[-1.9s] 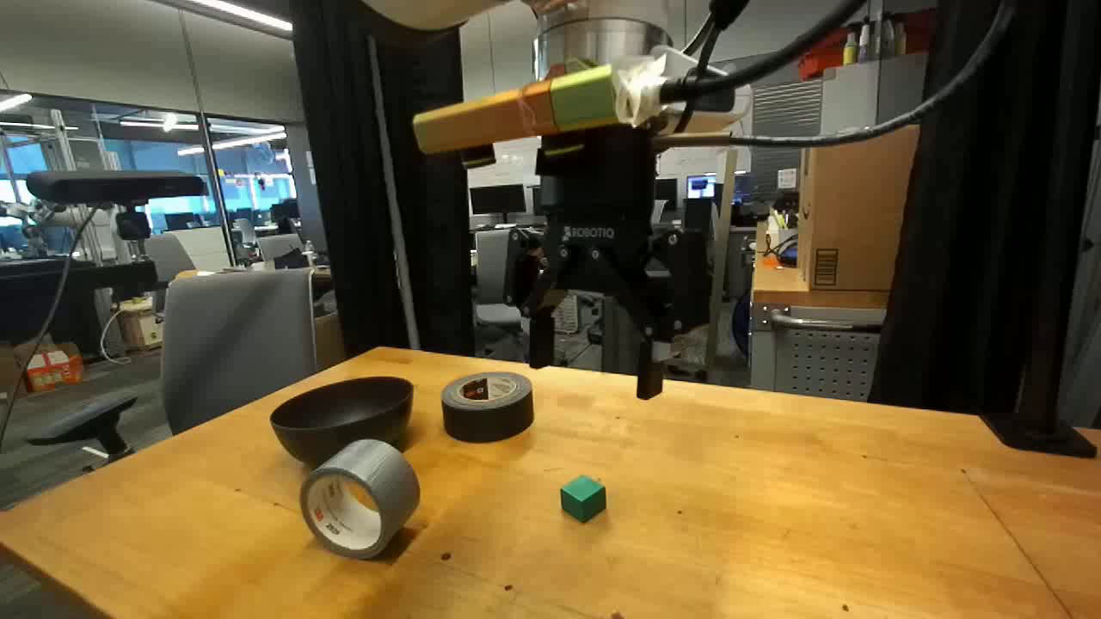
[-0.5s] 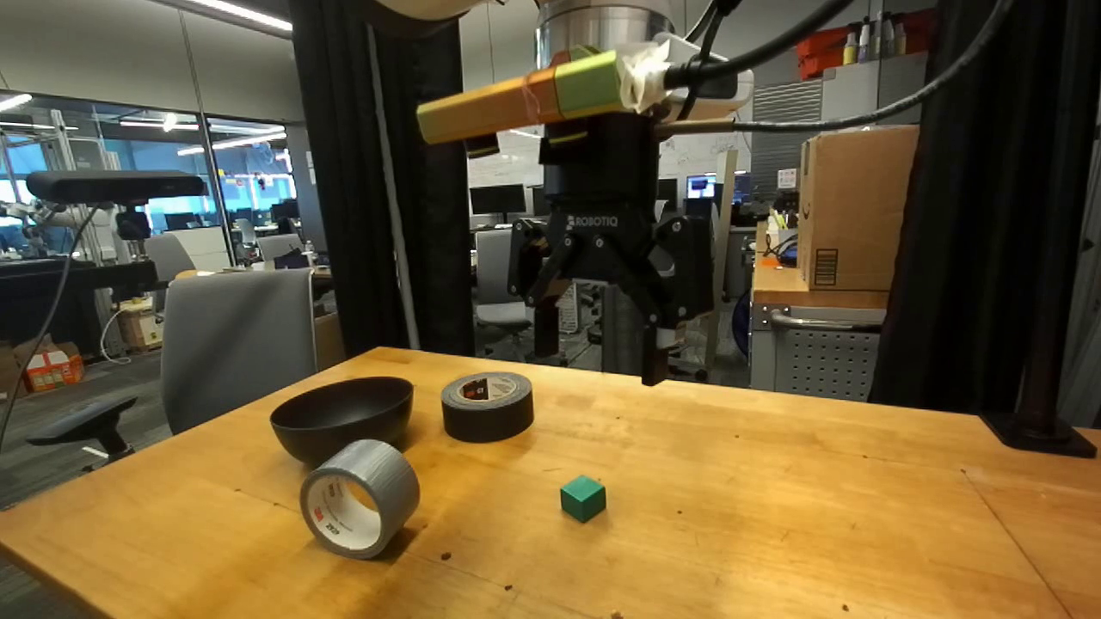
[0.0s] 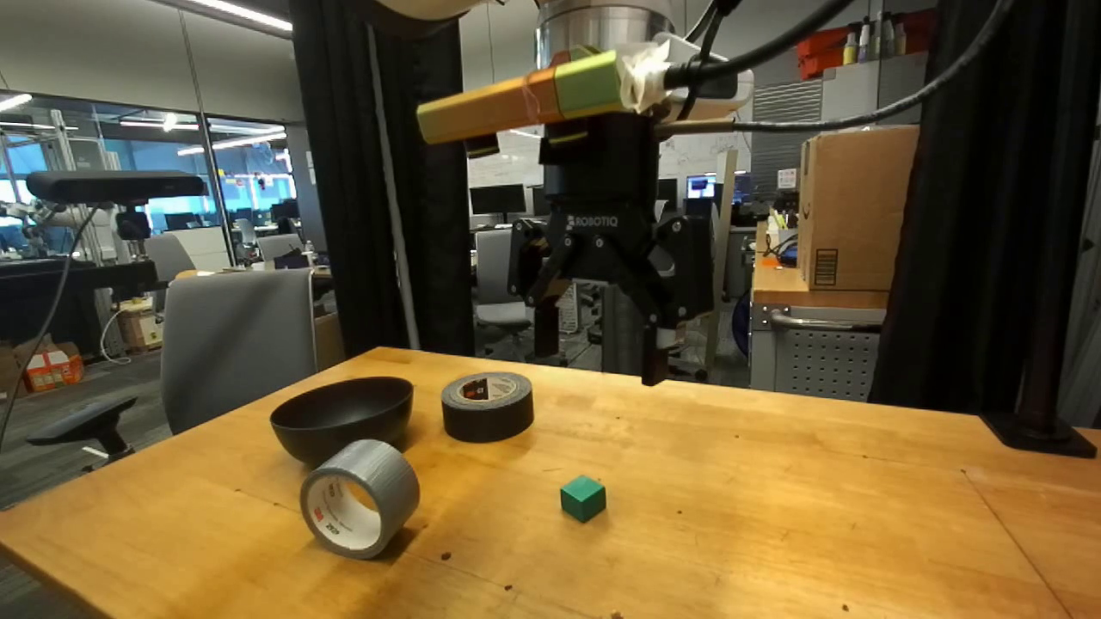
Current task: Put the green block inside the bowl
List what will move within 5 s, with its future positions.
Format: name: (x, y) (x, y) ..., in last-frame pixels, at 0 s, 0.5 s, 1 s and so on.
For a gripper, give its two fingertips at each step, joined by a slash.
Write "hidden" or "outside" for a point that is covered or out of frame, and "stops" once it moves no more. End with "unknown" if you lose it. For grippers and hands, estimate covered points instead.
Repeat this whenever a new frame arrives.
gripper: (652, 383)/(551, 359) (652, 383)/(551, 360) (631, 394)/(533, 373) (603, 376)/(512, 368) (636, 367)/(546, 363) (645, 375)/(558, 376) (644, 402)/(558, 401) (649, 430)/(563, 427) (603, 431)/(524, 430) (618, 449)/(537, 445) (622, 460)/(539, 455)

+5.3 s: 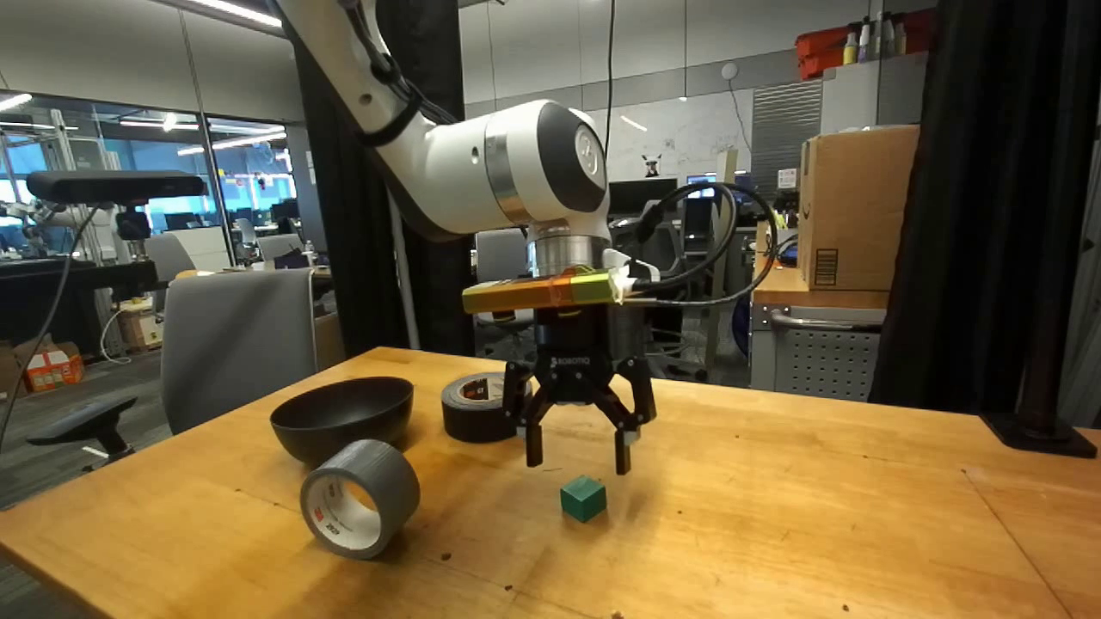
green block: (583, 499) (583, 499) (583, 499) (583, 499) (584, 499) (586, 500) (587, 499) (589, 487) (571, 451) (529, 415) (484, 374)
gripper: (620, 472)/(538, 466) (614, 489)/(532, 482) (617, 479)/(536, 474) (625, 471)/(546, 466) (628, 480)/(549, 474) (613, 490)/(564, 486) (606, 488)/(574, 486) (609, 481)/(577, 479) (594, 442)/(564, 442) (546, 400)/(517, 406) (508, 362)/(480, 372)

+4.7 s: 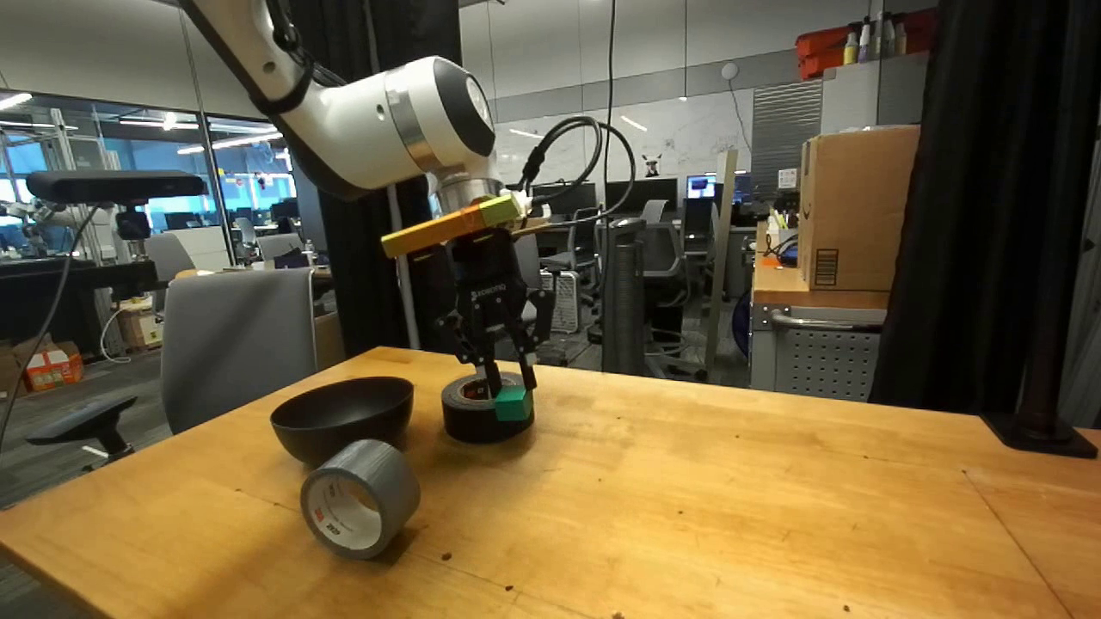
green block: (513, 404) (470, 358) (446, 346) (416, 346) (384, 341) (353, 335) (327, 335) (301, 337) (294, 342) (352, 400) (341, 425)
gripper: (531, 389)/(502, 396) (490, 344)/(463, 355) (460, 327)/(433, 339) (439, 329)/(411, 339) (393, 321)/(361, 330) (371, 316)/(338, 324) (353, 319)/(319, 325) (324, 322)/(290, 327) (315, 326)/(281, 331) (334, 319)/(286, 325) (335, 319)/(286, 325)

